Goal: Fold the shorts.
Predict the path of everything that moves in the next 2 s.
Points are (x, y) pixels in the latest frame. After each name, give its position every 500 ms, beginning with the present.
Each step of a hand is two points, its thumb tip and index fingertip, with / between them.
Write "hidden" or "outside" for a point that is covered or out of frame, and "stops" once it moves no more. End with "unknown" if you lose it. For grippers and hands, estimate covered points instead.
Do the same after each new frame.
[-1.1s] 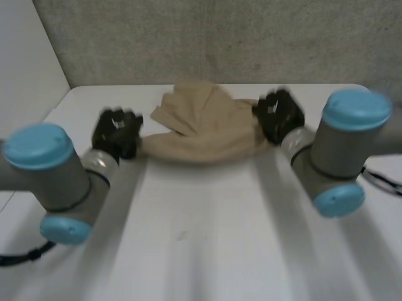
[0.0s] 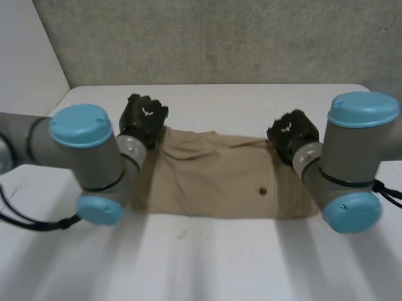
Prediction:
tan shorts: (220, 176) (219, 169) (218, 169) (231, 171) (230, 177)
left robot hand: (158, 132)/(165, 113) (158, 132)/(164, 95) (144, 159)/(154, 98) (145, 177)/(155, 117) (142, 172)/(151, 110)
right robot hand: (274, 146)/(269, 134) (289, 150)/(279, 119) (308, 178)/(294, 140) (317, 171)/(308, 154) (232, 168)/(223, 154)

